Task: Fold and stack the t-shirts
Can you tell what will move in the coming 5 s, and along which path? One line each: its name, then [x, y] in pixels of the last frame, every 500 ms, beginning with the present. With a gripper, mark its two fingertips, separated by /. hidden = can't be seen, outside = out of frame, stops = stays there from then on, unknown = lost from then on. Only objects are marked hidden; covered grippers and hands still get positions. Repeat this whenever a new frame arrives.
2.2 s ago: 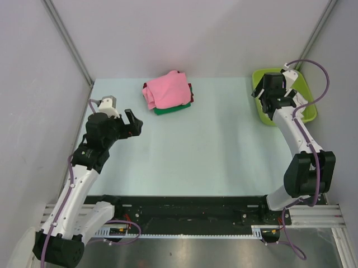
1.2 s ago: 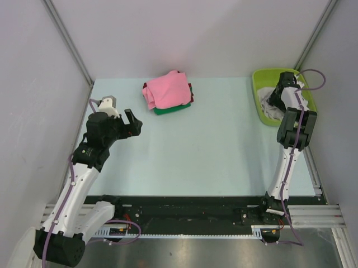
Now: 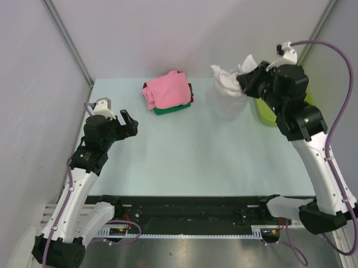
white t-shirt: [230, 88] [218, 155] [219, 157] [219, 157] [208, 142] [198, 135] [202, 139] [214, 145] [226, 152] [233, 155] [233, 155]
robot's left gripper: [117, 126]/[136, 122] [130, 126]/[148, 123] [158, 133]/[175, 133] [164, 138]/[181, 138] [161, 136]/[178, 136] [149, 131]/[167, 130] [148, 133]/[166, 132] [147, 139]/[165, 138] [143, 140]/[161, 139] [133, 143]/[151, 140] [134, 143]/[152, 140]
robot's right gripper: [240, 77]/[241, 77] [226, 125]/[248, 128] [216, 138]/[234, 139] [232, 150]/[234, 150] [215, 120]/[215, 120] [211, 95]/[211, 95] [274, 117]/[274, 117] [245, 124]/[269, 127] [190, 171]/[206, 161] [184, 164]/[196, 157] [194, 156]/[194, 156]

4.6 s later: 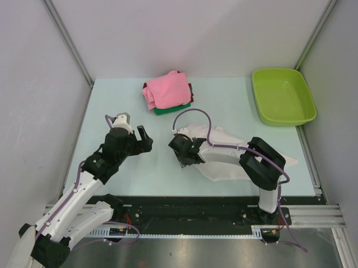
white t-shirt: [233, 155] [233, 155] [222, 158] [219, 162] [225, 166] [225, 166] [225, 166] [222, 165] [210, 162] [200, 159] [200, 159]
robot's left gripper: [134, 143]/[151, 140] [134, 143]/[152, 140] [133, 143]/[151, 139] [139, 142]/[156, 139] [172, 133]/[185, 134] [193, 129]/[203, 133] [194, 132]/[204, 138] [201, 134]/[202, 135] [185, 135]/[185, 135] [157, 134]/[157, 134] [157, 136]/[157, 136]
robot's right gripper: [186, 162]/[197, 156] [193, 156]/[193, 156] [202, 117]/[202, 117] [260, 133]/[281, 135] [244, 132]/[269, 134] [245, 136]/[269, 137] [247, 139]/[272, 140] [249, 140]/[273, 142] [247, 139]/[270, 142] [228, 136]/[249, 136] [215, 133]/[233, 130]

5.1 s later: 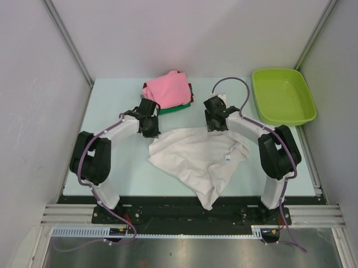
white t-shirt: [200, 159] [200, 159] [199, 158] [197, 154] [198, 145] [201, 140] [196, 168] [197, 189] [199, 181] [195, 166] [193, 155]
robot's left gripper: [157, 136]/[157, 136] [157, 136]/[157, 136] [158, 136]/[158, 136] [156, 132]/[156, 132] [147, 98]/[147, 98] [95, 96]/[95, 96] [32, 119]/[32, 119] [140, 114]/[140, 114] [141, 129]/[141, 129] [136, 117]/[136, 117] [136, 107]/[136, 107]
robot's right gripper: [215, 128]/[231, 126] [208, 124]/[219, 122] [213, 126]/[215, 125] [219, 117]/[219, 117] [249, 88]/[249, 88] [313, 96]/[313, 96] [351, 115]/[351, 115] [247, 91]/[247, 91] [235, 107]/[235, 107] [233, 91]/[233, 91] [230, 76]/[230, 76]

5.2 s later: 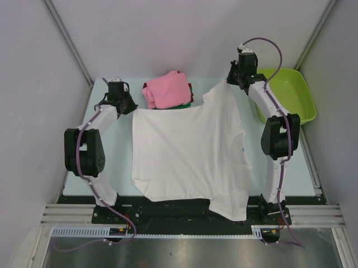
white t-shirt: [193, 152] [189, 136] stops
robot's left gripper: [135, 107]/[135, 107] [129, 96]/[129, 96] [121, 103]/[135, 94] [120, 112]/[135, 101] [133, 142]/[150, 136] [131, 162]/[145, 157] [137, 164]/[144, 161] [138, 160]/[139, 159] [129, 172]/[140, 166] [135, 167]/[143, 164] [136, 166]/[141, 163]
robot's right gripper: [229, 79]/[229, 79] [230, 69]/[230, 69] [221, 74]/[238, 77] [217, 74]/[237, 76] [196, 125]/[216, 120] [201, 137]/[221, 134] [201, 140]/[221, 136] [201, 143]/[220, 138] [197, 150]/[217, 144] [202, 151]/[222, 147] [205, 152]/[225, 148]

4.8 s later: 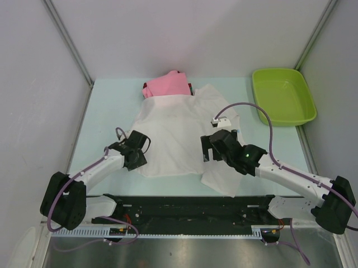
white t-shirt: [189, 138] [189, 138] [189, 138] [189, 138] [189, 138] [189, 138] [189, 138] [189, 136] [188, 128] [187, 124] [186, 123]
robot's left gripper: [135, 166]/[142, 163] [136, 167]/[141, 165] [138, 167]/[138, 167] [136, 167]/[136, 167] [136, 167]/[136, 167] [137, 166]/[137, 166] [136, 166]/[136, 166] [135, 162]/[135, 162] [135, 143]/[135, 143] [133, 137]/[133, 137] [132, 133]/[132, 133]
robot's right gripper: [205, 151]/[224, 147] [205, 153]/[225, 148] [207, 155]/[226, 151] [221, 173]/[239, 176] [223, 190]/[238, 195] [227, 192]/[237, 196] [232, 191]/[233, 191] [232, 171]/[232, 171] [240, 145]/[240, 145] [232, 122]/[232, 122] [227, 117]/[227, 117]

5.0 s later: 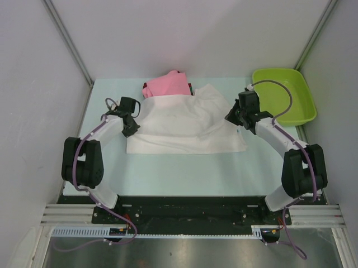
white t-shirt: [186, 123] [186, 122] [186, 122] [186, 122] [186, 122] [186, 122] [186, 122] [187, 125] [187, 132] [188, 139] [189, 150]
robot's left gripper: [132, 133]/[132, 133] [125, 138]/[139, 129] [120, 141]/[135, 129] [128, 167]/[142, 155] [134, 159]/[142, 146] [136, 155]/[139, 152] [137, 153]/[137, 153] [137, 153]/[137, 153] [136, 155]/[136, 155] [133, 169]/[133, 169] [134, 178]/[134, 178]
robot's right gripper: [227, 117]/[227, 117] [216, 103]/[226, 108] [221, 103]/[238, 111] [230, 141]/[248, 148] [229, 143]/[243, 153] [228, 141]/[241, 151] [230, 141]/[240, 151] [234, 143]/[236, 144] [237, 148]/[237, 148] [242, 164]/[242, 164] [245, 180]/[245, 180]

